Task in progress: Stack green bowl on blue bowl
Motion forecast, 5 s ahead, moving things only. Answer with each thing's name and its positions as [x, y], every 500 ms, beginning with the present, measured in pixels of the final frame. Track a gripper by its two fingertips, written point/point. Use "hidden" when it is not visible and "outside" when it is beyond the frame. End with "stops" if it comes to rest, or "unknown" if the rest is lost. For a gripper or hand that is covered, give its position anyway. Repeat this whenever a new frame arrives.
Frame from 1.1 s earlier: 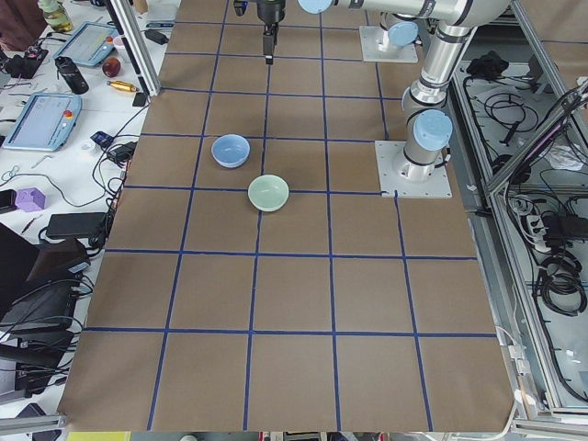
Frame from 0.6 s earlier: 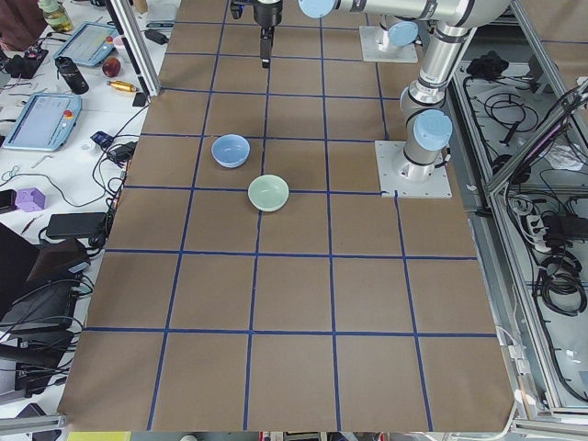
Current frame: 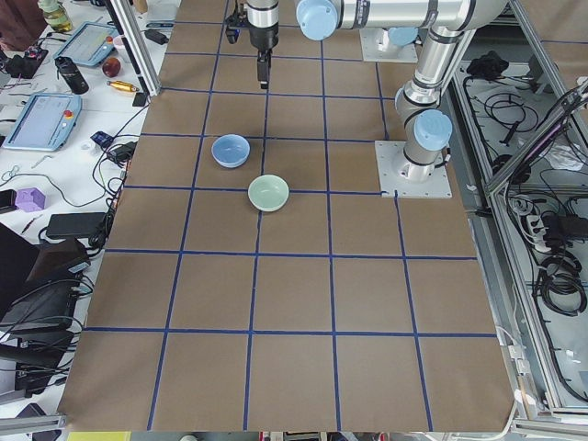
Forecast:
green bowl: [268, 193] [268, 193] [268, 193] [268, 193] [269, 193] [269, 193] [265, 183] [255, 162] [246, 140] [232, 144] [229, 144]
black robot gripper: [264, 88]/[265, 77] [263, 137]/[265, 125] [263, 186]/[265, 174] [263, 211]/[265, 199] [263, 213]/[265, 202] [264, 215]/[265, 205] [259, 205]/[260, 197] [248, 181]/[249, 174] [237, 157]/[238, 152] [227, 160]/[228, 156] [224, 160]/[225, 156]

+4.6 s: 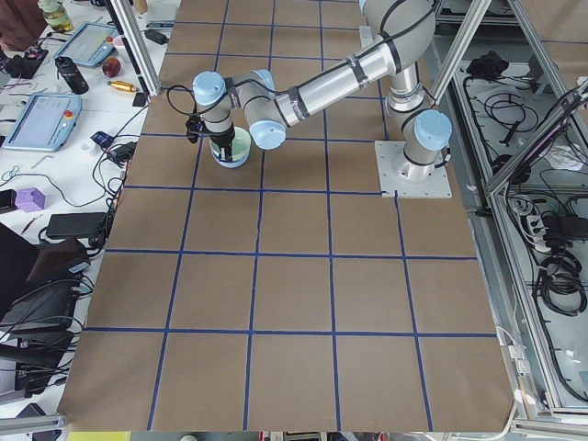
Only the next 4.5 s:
black robot gripper: [226, 161]/[227, 156] [224, 160]/[225, 155] [222, 160]/[223, 155] [222, 160]/[223, 154] [223, 162]/[224, 153] [223, 162]/[225, 152] [232, 121]/[230, 111] [256, 90]/[255, 80] [276, 67]/[276, 57] [278, 66]/[279, 56]

